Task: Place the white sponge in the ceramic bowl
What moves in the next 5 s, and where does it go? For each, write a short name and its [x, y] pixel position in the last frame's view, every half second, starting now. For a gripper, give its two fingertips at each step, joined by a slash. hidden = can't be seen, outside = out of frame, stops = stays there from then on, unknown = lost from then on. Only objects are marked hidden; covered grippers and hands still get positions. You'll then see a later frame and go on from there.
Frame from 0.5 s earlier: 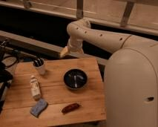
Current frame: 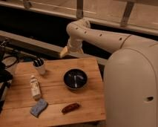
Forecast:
robot's right gripper: [62, 57]/[81, 54] [62, 57]/[81, 55] [63, 57]/[81, 55] [63, 57]/[81, 54] [60, 60]/[78, 57] [55, 67]/[74, 62] [52, 73]/[71, 66] [49, 77]/[68, 70] [47, 79]/[66, 71] [45, 82]/[64, 73] [42, 86]/[61, 75]

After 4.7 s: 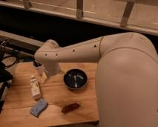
robot's right gripper: [45, 83]/[64, 73] [42, 87]/[61, 76] [38, 93]/[57, 80] [33, 99]/[52, 84] [32, 103]/[50, 87] [31, 105]/[49, 89] [31, 107]/[48, 91] [32, 109]/[48, 92] [32, 110]/[48, 93] [32, 111]/[47, 94] [32, 112]/[46, 94]

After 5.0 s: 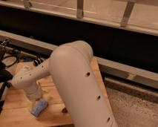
blue-gray sponge: [39, 107] [39, 107] [38, 107] [37, 106] [36, 106] [36, 106] [35, 105] [34, 105] [34, 105] [33, 104] [32, 104]
robot's right gripper: [32, 112]/[46, 94] [33, 112]/[47, 95] [34, 113]/[47, 97] [36, 112]/[45, 101] [40, 108]/[41, 106] [39, 107]/[40, 106] [38, 105]/[39, 104] [35, 100]/[36, 99] [33, 97]/[34, 96] [34, 98]/[35, 96] [34, 97]/[35, 96]

